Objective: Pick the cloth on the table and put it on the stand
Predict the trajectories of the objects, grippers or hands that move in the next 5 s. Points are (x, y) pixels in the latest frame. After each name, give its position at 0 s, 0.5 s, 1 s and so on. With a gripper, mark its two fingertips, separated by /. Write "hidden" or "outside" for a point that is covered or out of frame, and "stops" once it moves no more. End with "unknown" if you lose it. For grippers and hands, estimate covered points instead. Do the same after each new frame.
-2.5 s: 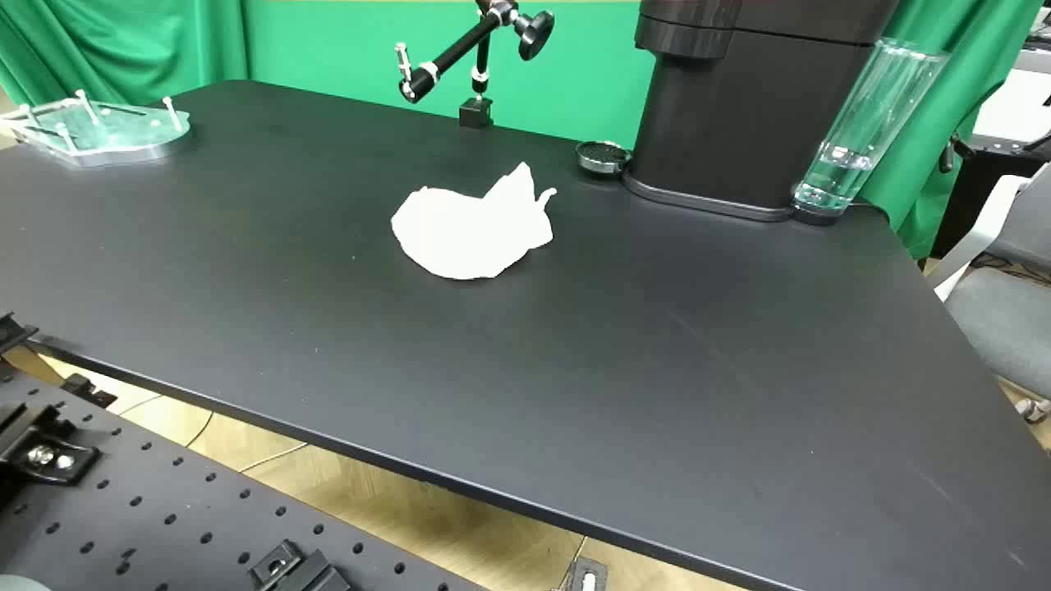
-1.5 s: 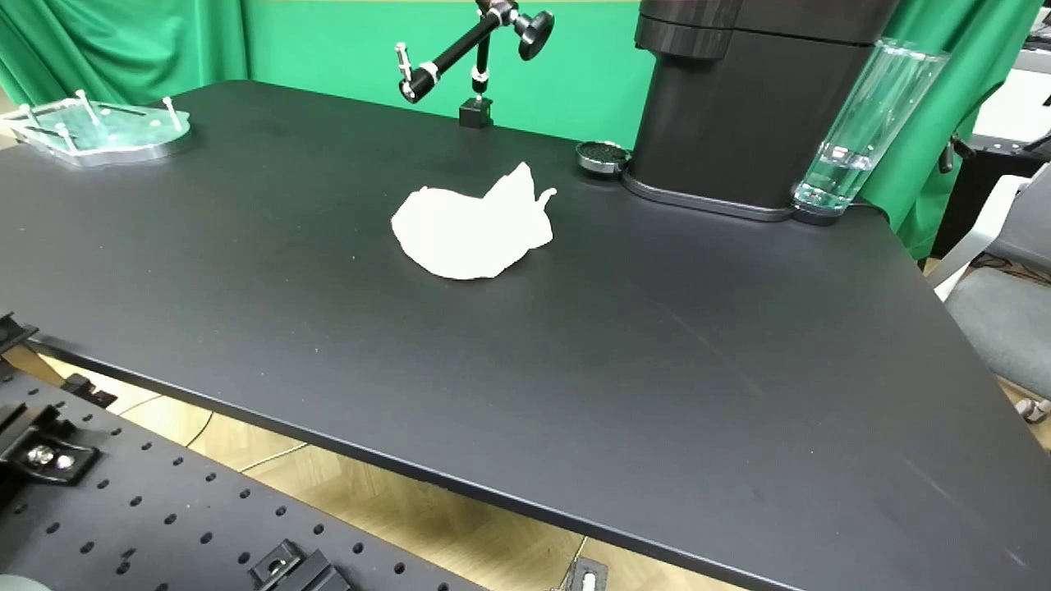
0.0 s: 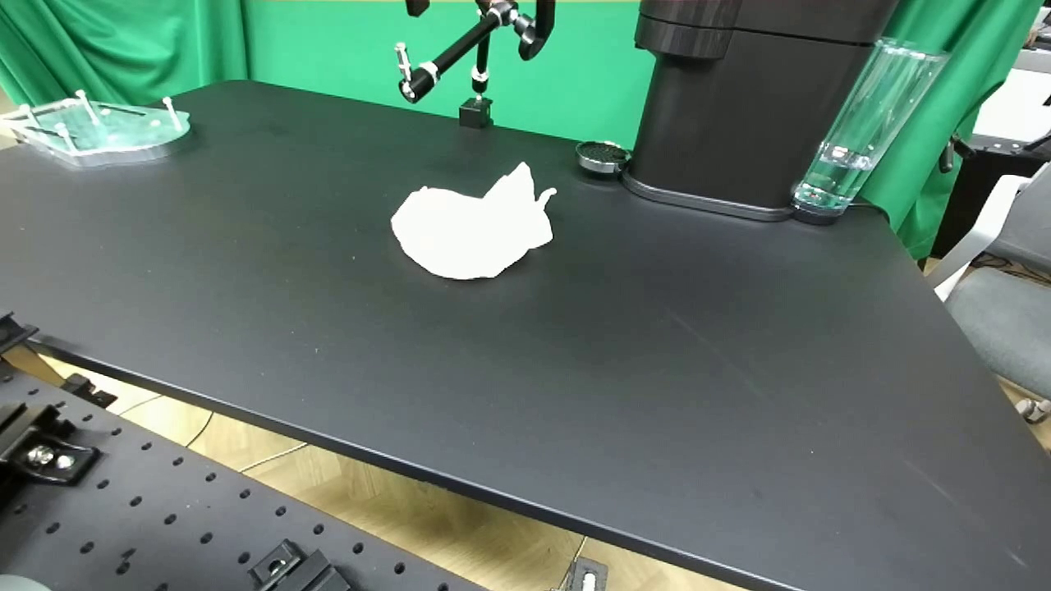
white cloth: (473, 228) (473, 228) (473, 228) (473, 228) (475, 230) (475, 225) (475, 171) (475, 117) (453, 79) (449, 56) (450, 89)
gripper: (544, 30)/(429, 13) (575, 145)/(480, 124) (561, 186)/(485, 166) (562, 211)/(493, 192) (543, 226)/(509, 215) (525, 216)/(524, 216) (533, 139)/(531, 138) (487, 52)/(486, 51) (436, 27)/(434, 26) (406, 18)/(405, 18) (404, 35)/(399, 34)

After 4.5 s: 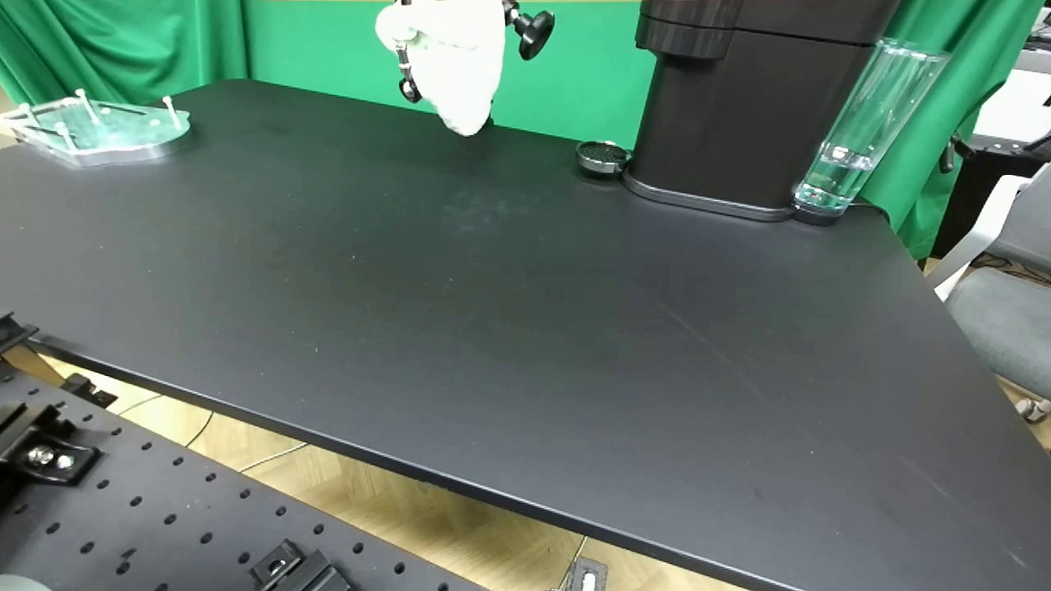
white cloth: (448, 54) (450, 91) (452, 128) (453, 163) stops
gripper: (405, 19)/(404, 19) (405, 36)/(398, 35) (423, 41)/(386, 35) (426, 53)/(368, 43) (422, 64)/(364, 55) (422, 64)/(364, 55) (427, 64)/(370, 64) (407, 57)/(354, 74) (439, 69)/(382, 89) (429, 81)/(373, 100) (437, 77)/(385, 90)

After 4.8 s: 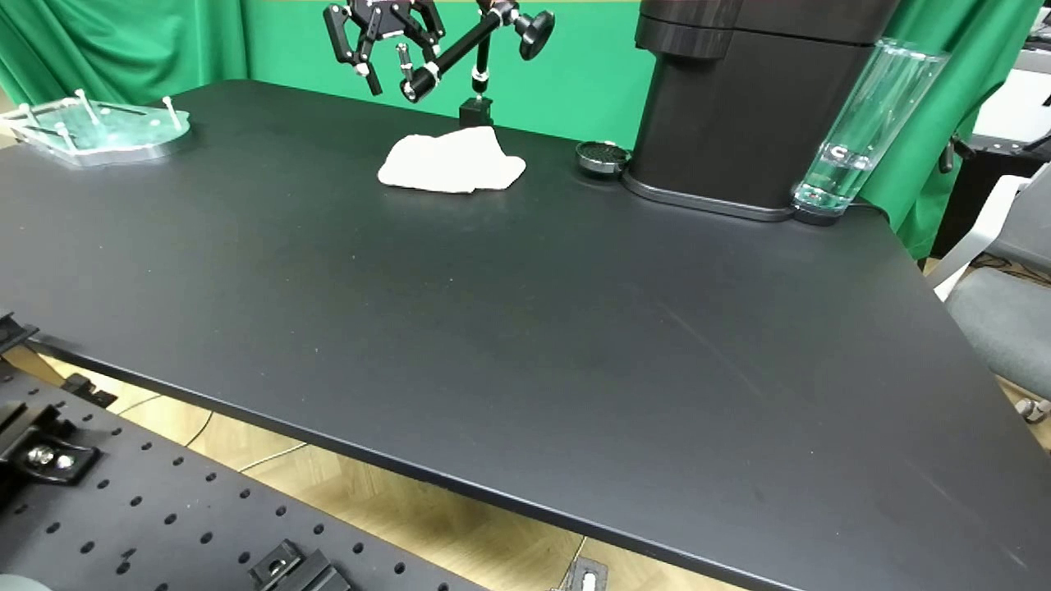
white cloth: (453, 163) (453, 163) (453, 163) (453, 163) (453, 163) (453, 163) (455, 163) (450, 156) (430, 112) (411, 77) (395, 67)
gripper: (433, 81)/(381, 97) (437, 80)/(385, 93) (436, 81)/(385, 94) (429, 102)/(390, 122) (421, 121)/(384, 142) (425, 139)/(389, 159) (423, 150)/(407, 159) (399, 139)/(398, 140) (390, 58)/(389, 58) outside outside

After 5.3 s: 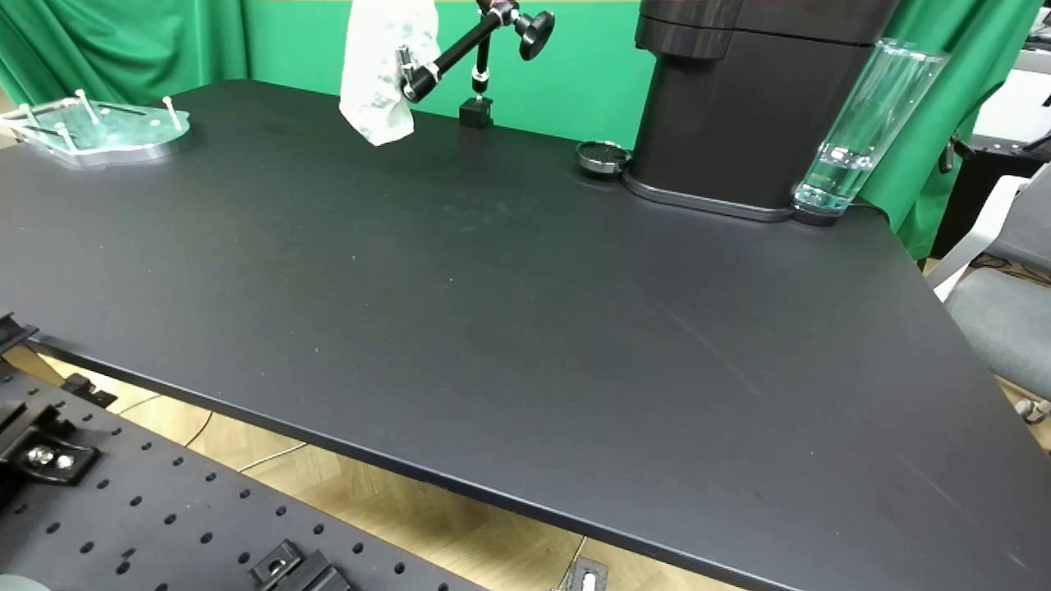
white cloth: (386, 64) (396, 72) (433, 101) (464, 124) (454, 85) (466, 74) (456, 76) (443, 94) (437, 106) stops
gripper: outside outside outside outside outside outside outside outside (373, 14)/(371, 15) (389, 22)/(387, 23) (396, 37)/(394, 37)

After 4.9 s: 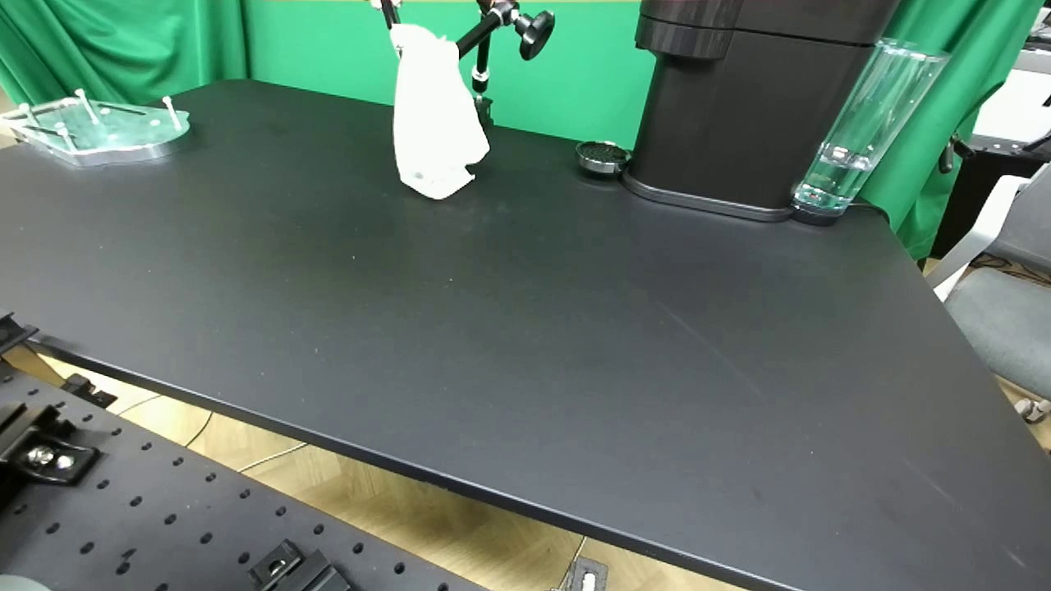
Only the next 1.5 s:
gripper: (396, 33)/(395, 33) (383, 57)/(382, 58) (365, 80)/(363, 80) (366, 83)/(337, 88)

